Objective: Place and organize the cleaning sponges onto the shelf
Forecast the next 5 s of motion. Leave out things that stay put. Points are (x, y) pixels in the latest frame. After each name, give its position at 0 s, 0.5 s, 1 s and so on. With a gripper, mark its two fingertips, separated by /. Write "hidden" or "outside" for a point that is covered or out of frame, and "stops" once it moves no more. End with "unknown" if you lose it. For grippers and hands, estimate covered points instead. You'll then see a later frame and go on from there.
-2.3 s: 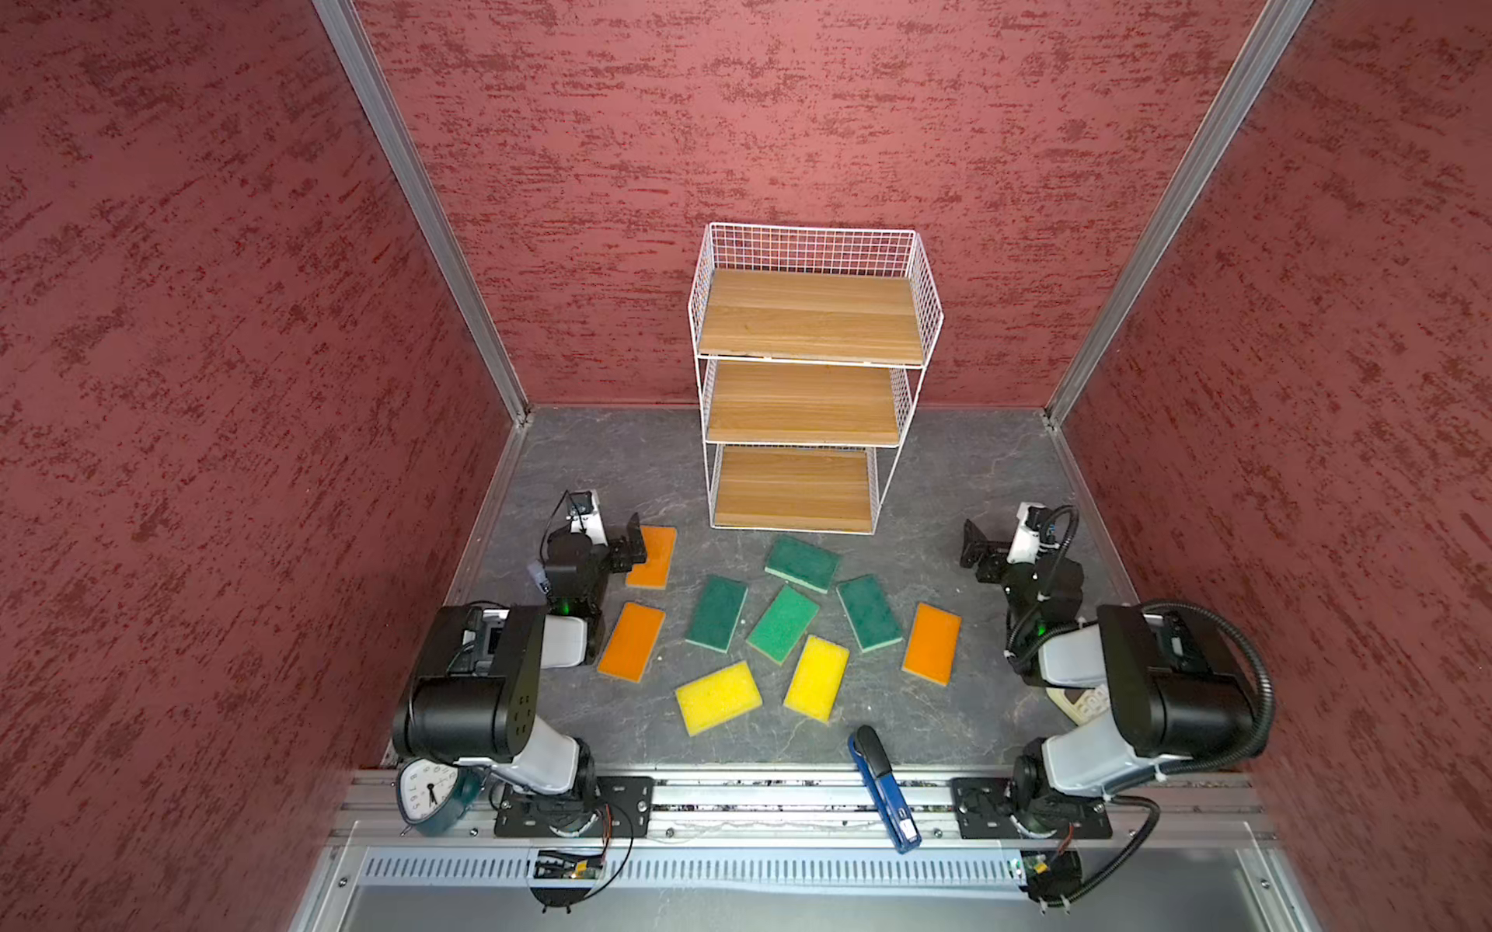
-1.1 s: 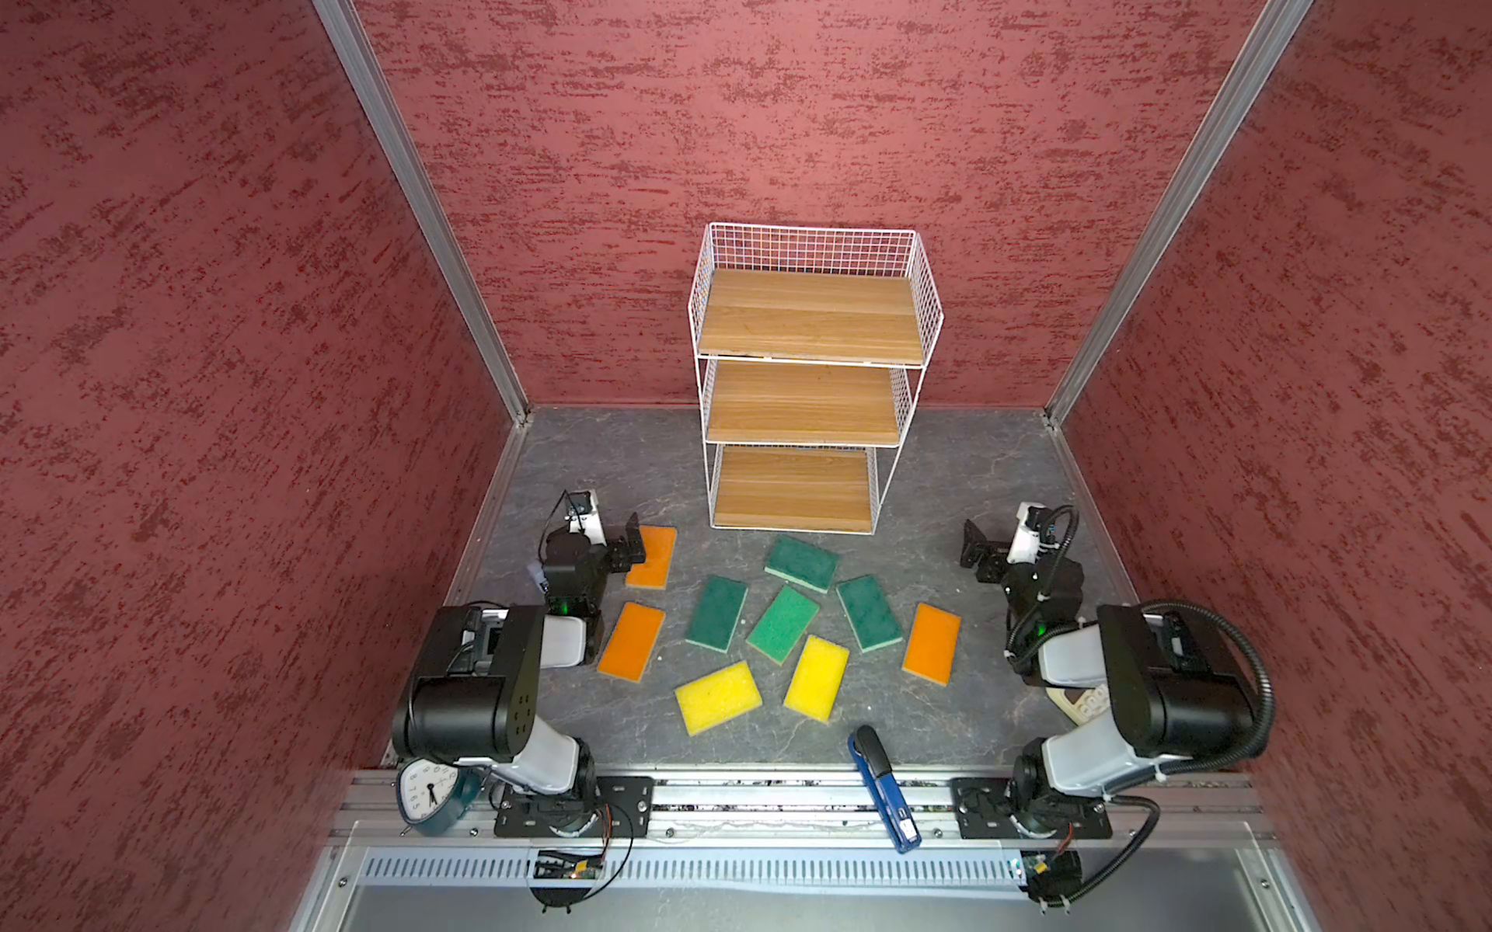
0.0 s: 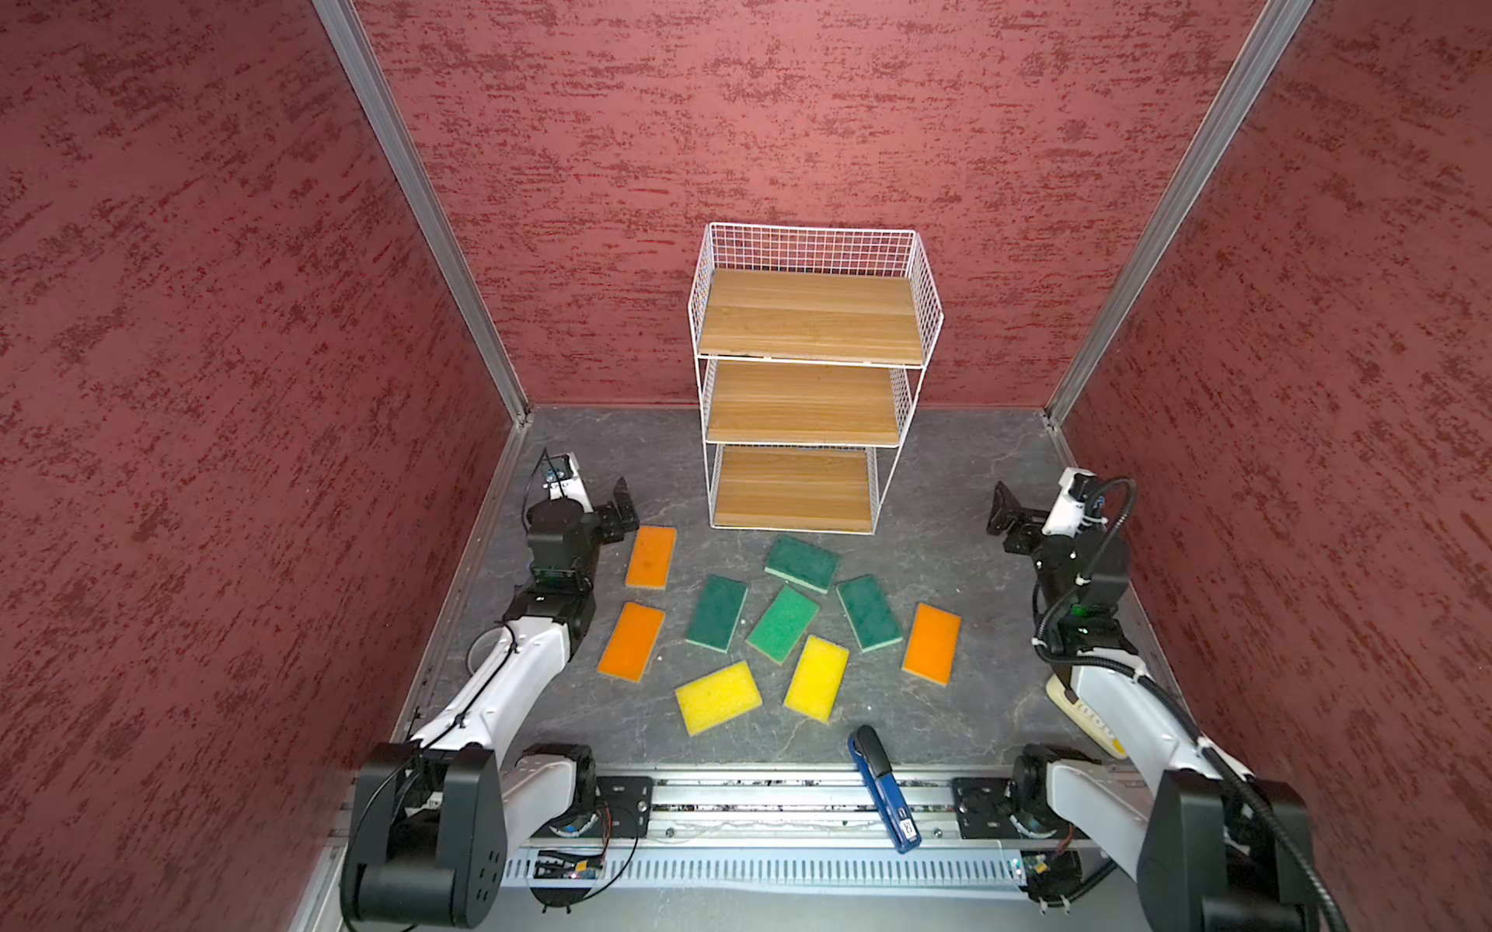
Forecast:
robot's left gripper: (563, 492)/(622, 482) (571, 510)/(633, 494) (559, 539)/(624, 522) (549, 564)/(616, 544) (563, 581)/(628, 561) (571, 593)/(635, 572) (572, 597)/(636, 576) (580, 597)/(643, 576) stops
robot's right gripper: (1000, 483)/(1059, 493) (972, 492)/(1032, 504) (929, 519)/(988, 530) (905, 574)/(963, 588) (896, 636)/(956, 657) (904, 664)/(964, 687) (897, 667)/(957, 686) (896, 664)/(955, 682) (906, 659)/(963, 680) (905, 653)/(955, 671) (907, 652)/(949, 666)

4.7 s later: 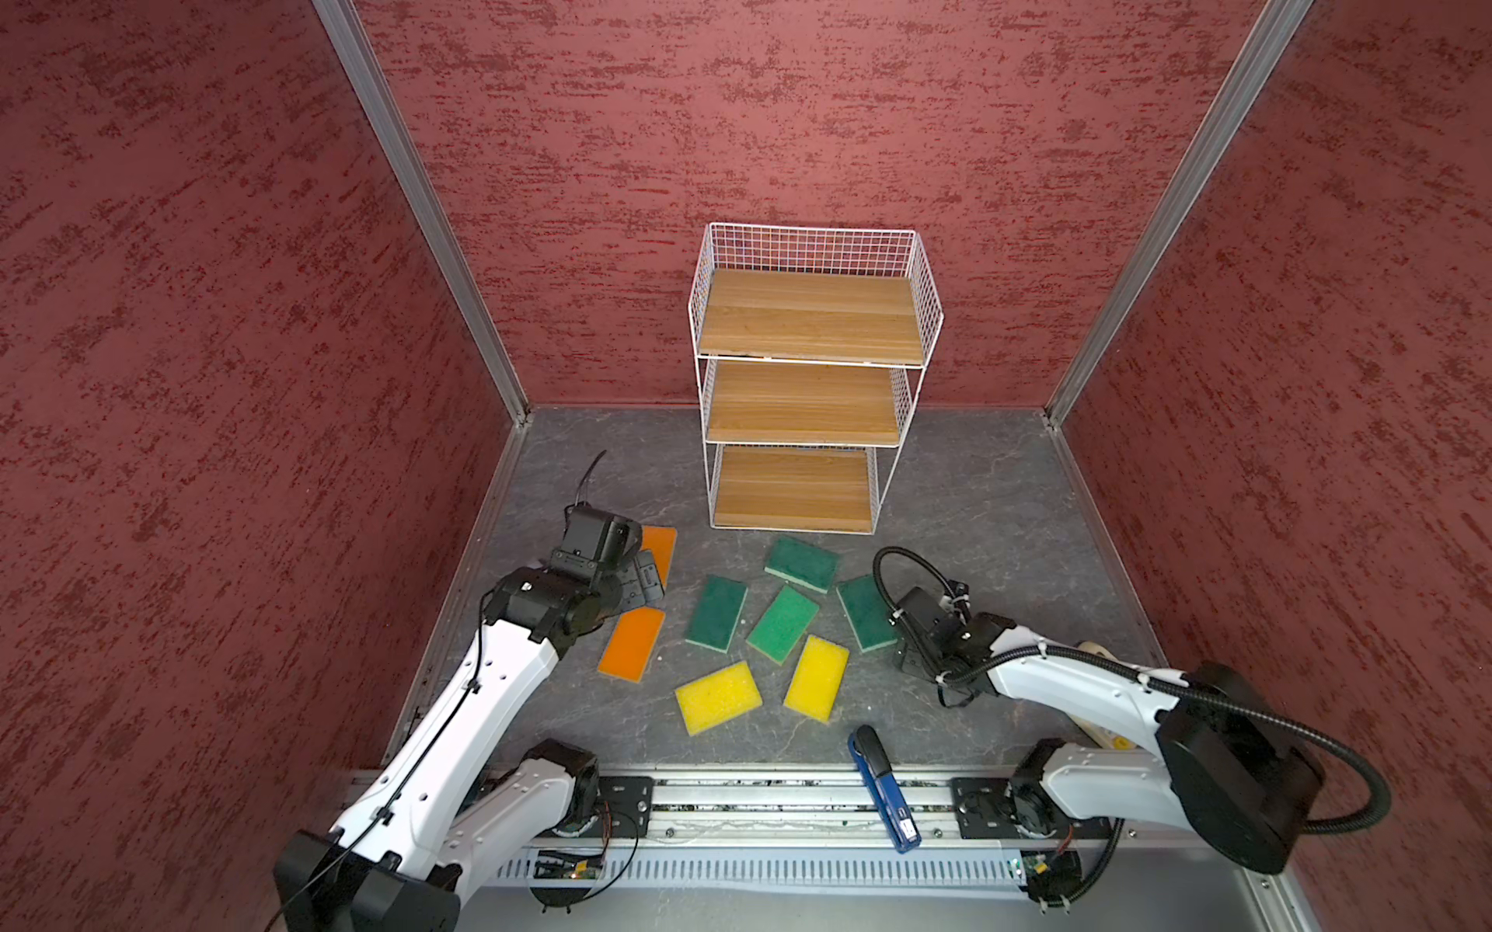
orange sponge: hidden hidden hidden hidden (885, 446) (852, 360) (852, 309) (864, 291) (869, 276) stops
robot's left gripper: (587, 595)/(650, 576) (590, 598)/(652, 578) (587, 595)/(649, 574) (587, 580)/(650, 561) (591, 565)/(654, 546) (602, 543)/(665, 525) (611, 510)/(674, 495) stops
robot's right gripper: (906, 653)/(953, 670) (907, 652)/(945, 665) (910, 651)/(947, 662) (894, 569)/(933, 576) (869, 479)/(911, 477) (852, 392)/(897, 385) (843, 346)/(888, 340) (857, 326)/(902, 321) (862, 310)/(906, 308) stops

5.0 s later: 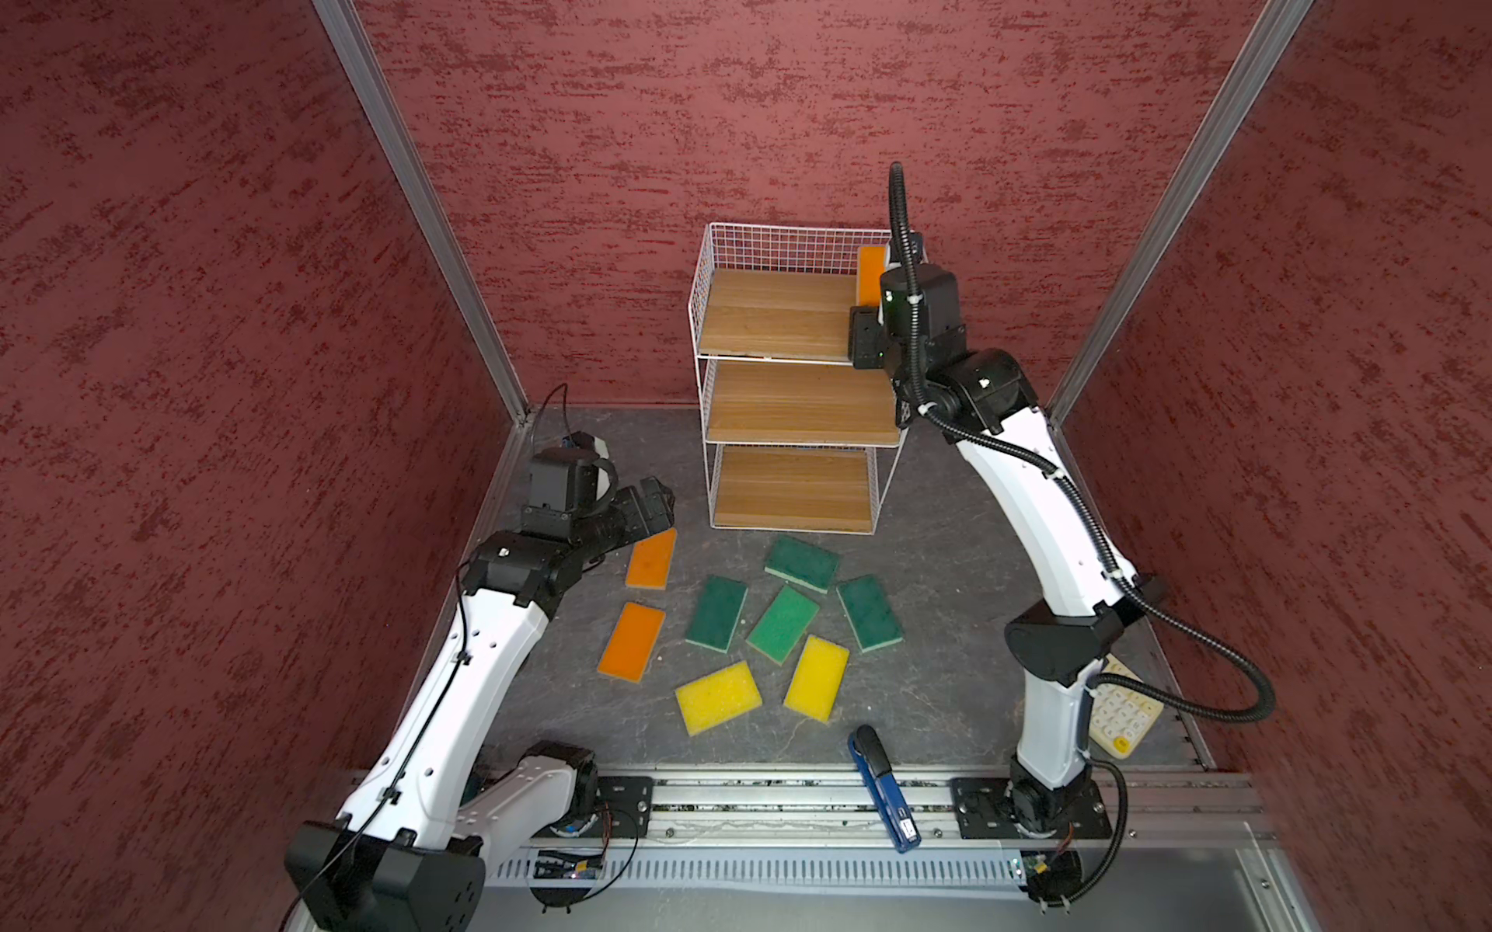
orange sponge: (877, 280) (875, 283) (876, 301) stops
robot's left gripper: (615, 516)/(671, 496) (615, 517)/(671, 496) (615, 517)/(670, 497) (611, 521)/(667, 500) (605, 525)/(662, 504) (602, 540)/(660, 520) (595, 582)/(656, 562) (622, 622)/(685, 613) (657, 646)/(720, 653) (669, 681)/(731, 692) (671, 648)/(730, 658)
robot's right gripper: (868, 313)/(914, 312) (866, 316)/(913, 314) (862, 319)/(913, 316) (857, 322)/(915, 319) (862, 319)/(924, 321) (860, 332)/(928, 331) (883, 399)/(953, 397) (905, 512)/(972, 512) (886, 536)/(948, 538) (897, 551)/(956, 556) (901, 552)/(958, 559)

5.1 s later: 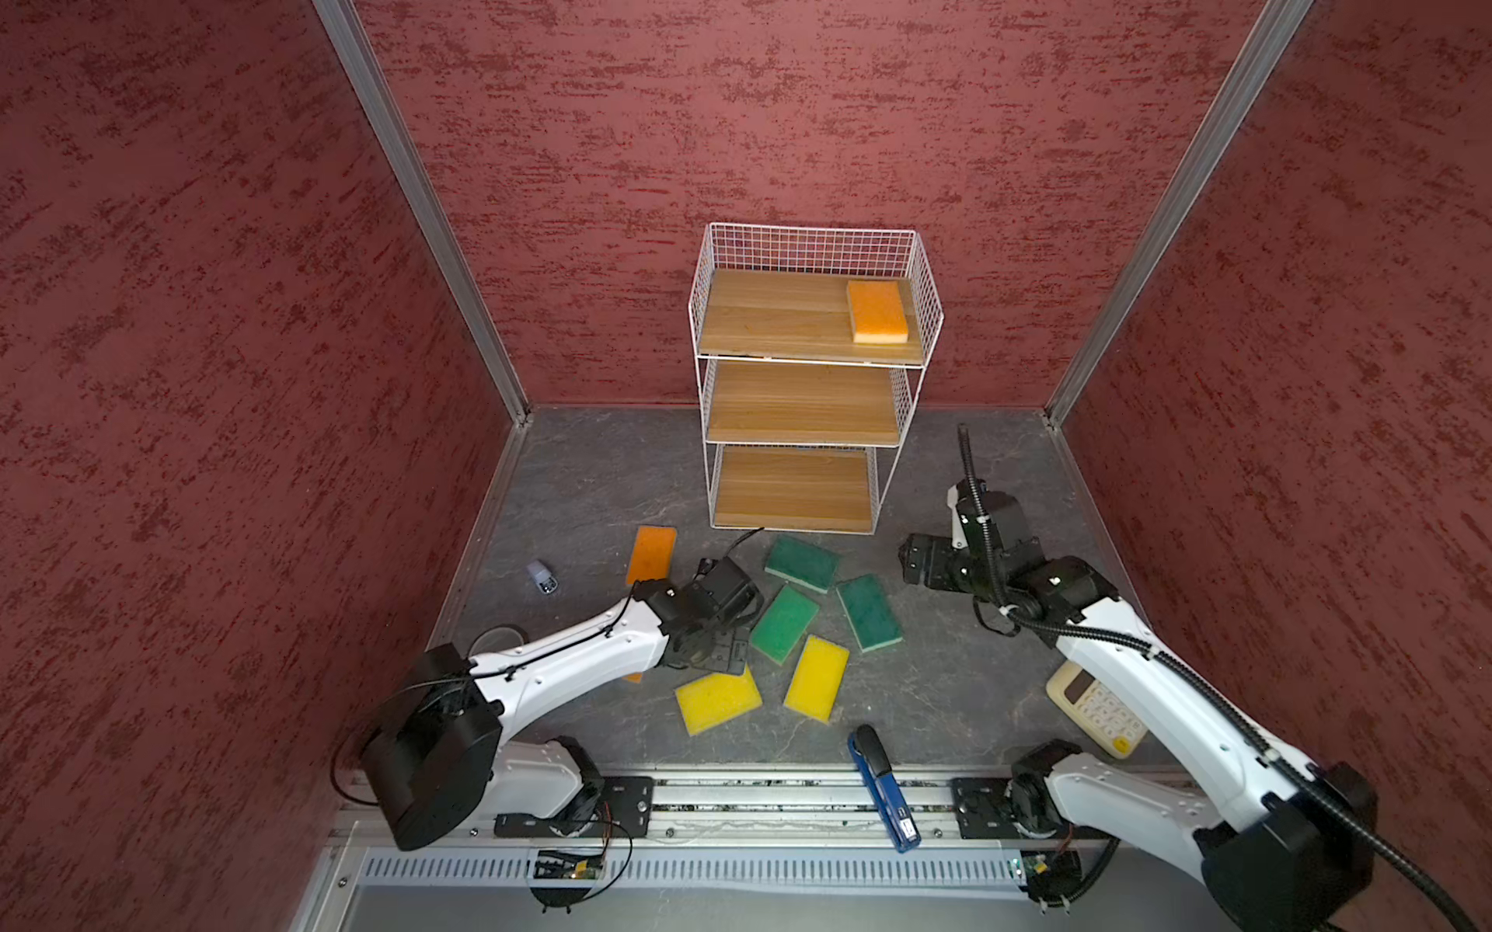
dark green sponge: hidden hidden hidden hidden hidden hidden hidden (746, 429) (784, 354) (804, 303) (807, 283)
robot's left gripper: (674, 644)/(733, 655) (688, 628)/(743, 639) (689, 628)/(740, 639) (693, 628)/(737, 636) (694, 631)/(728, 637) (694, 603)/(727, 609) (700, 550)/(736, 556) (707, 486)/(746, 492) (755, 391)/(797, 394) (784, 343)/(825, 344) (792, 317)/(832, 318)

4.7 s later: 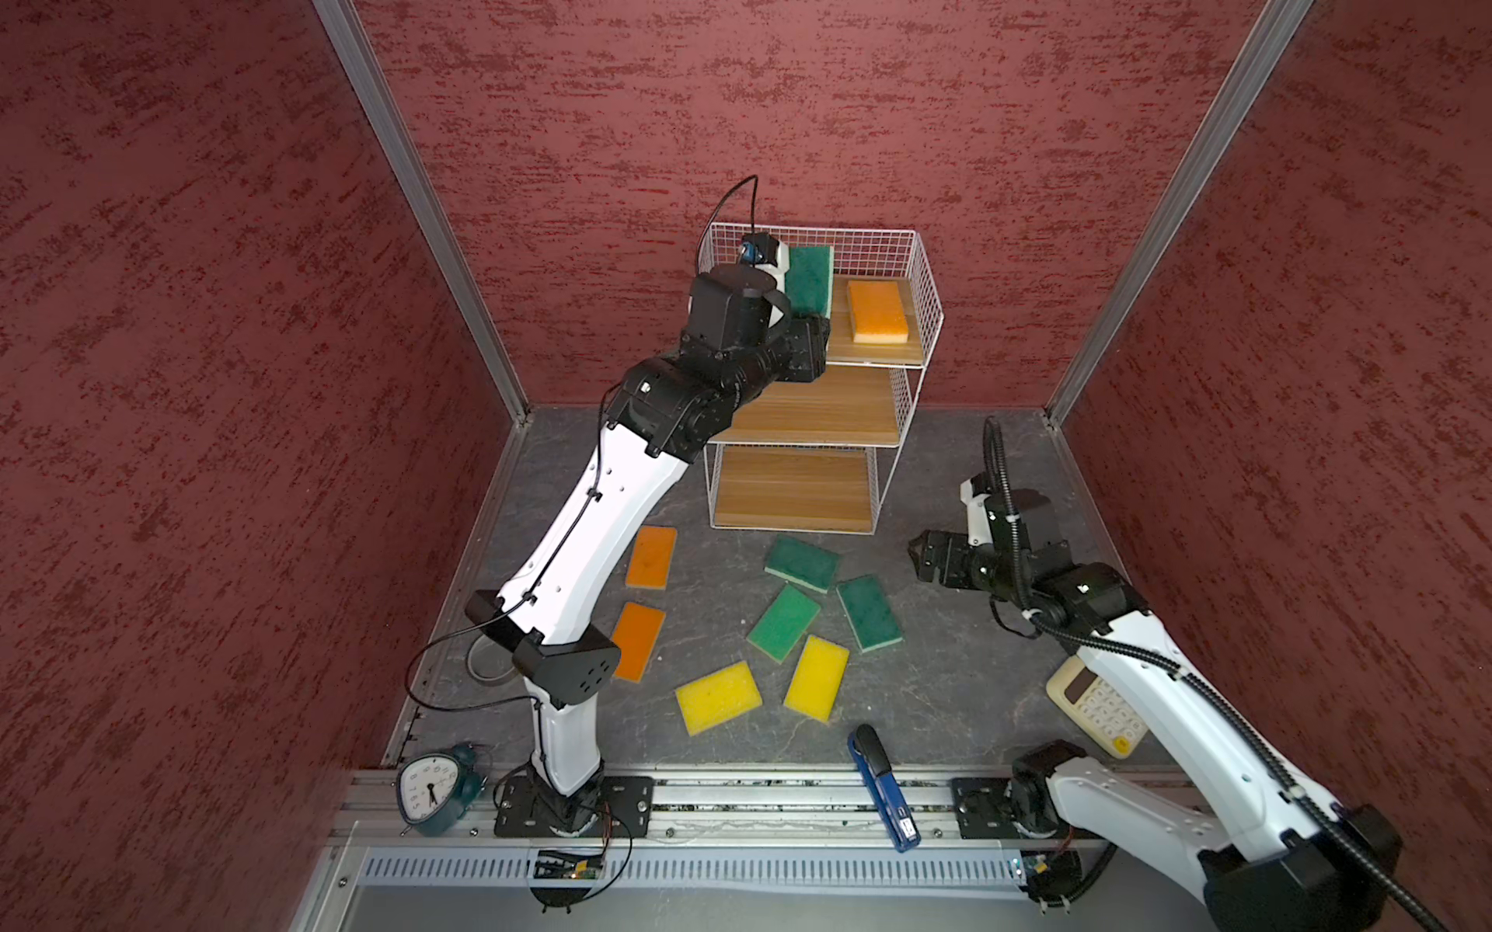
dark green sponge: (807, 282) (808, 283) (809, 283) (809, 280) (811, 281) (814, 282) (809, 282) (814, 312) stops

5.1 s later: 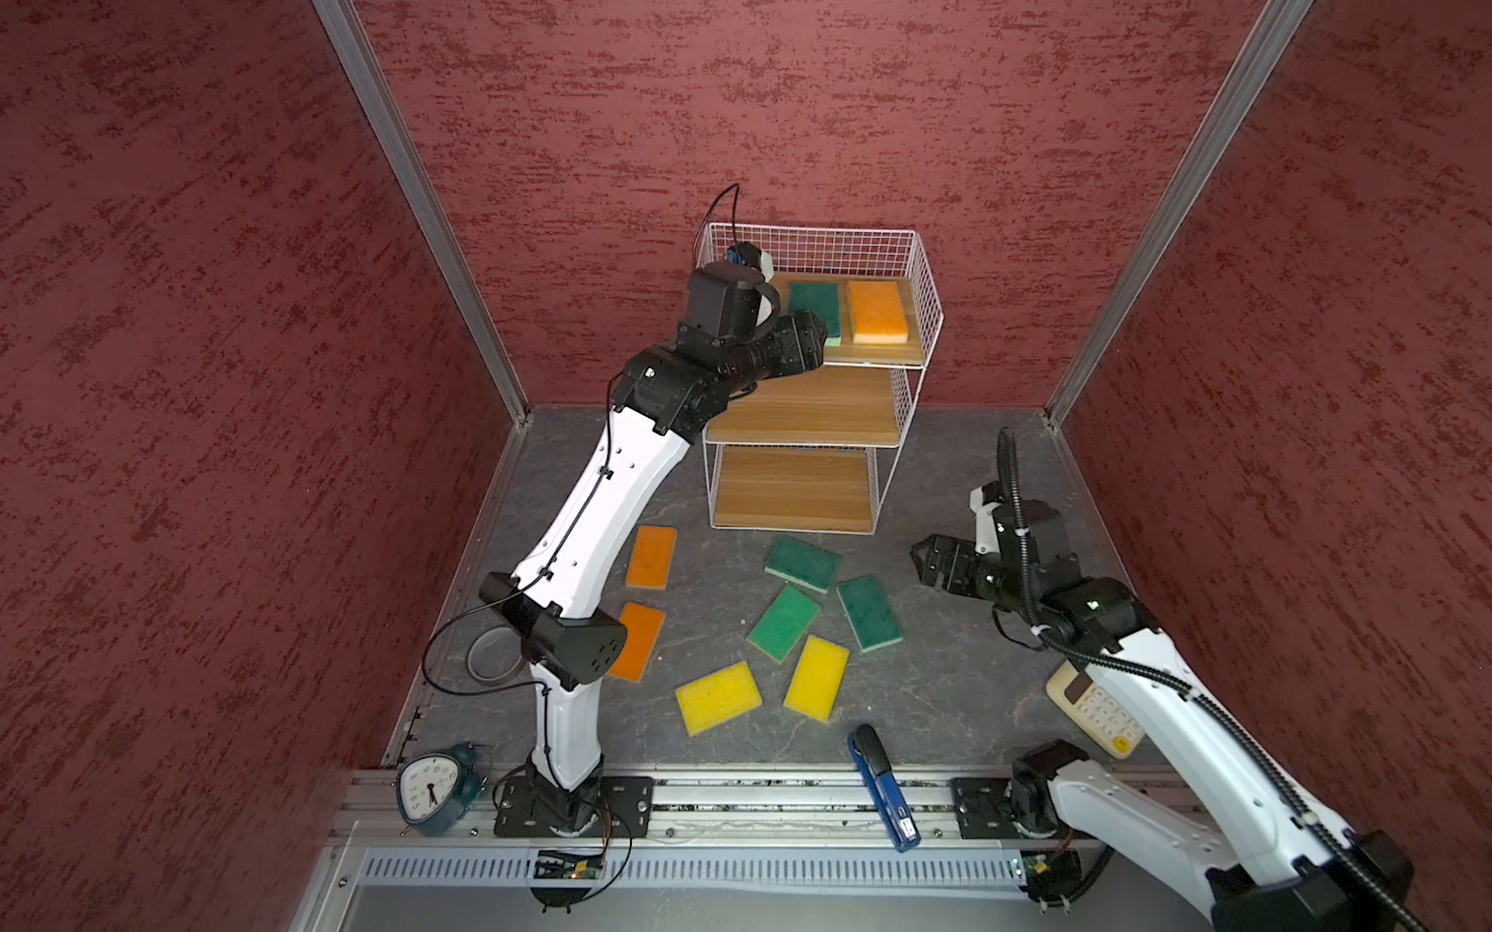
robot's left gripper: (778, 336)/(823, 328) (771, 337)/(816, 343) (770, 333)/(810, 342) (775, 330)/(812, 340) (778, 326)/(814, 335) (769, 333)/(811, 344) (753, 370)/(800, 383) (716, 495)/(762, 513) (685, 642)/(725, 659) (676, 707)/(724, 725) (665, 734)/(713, 741)

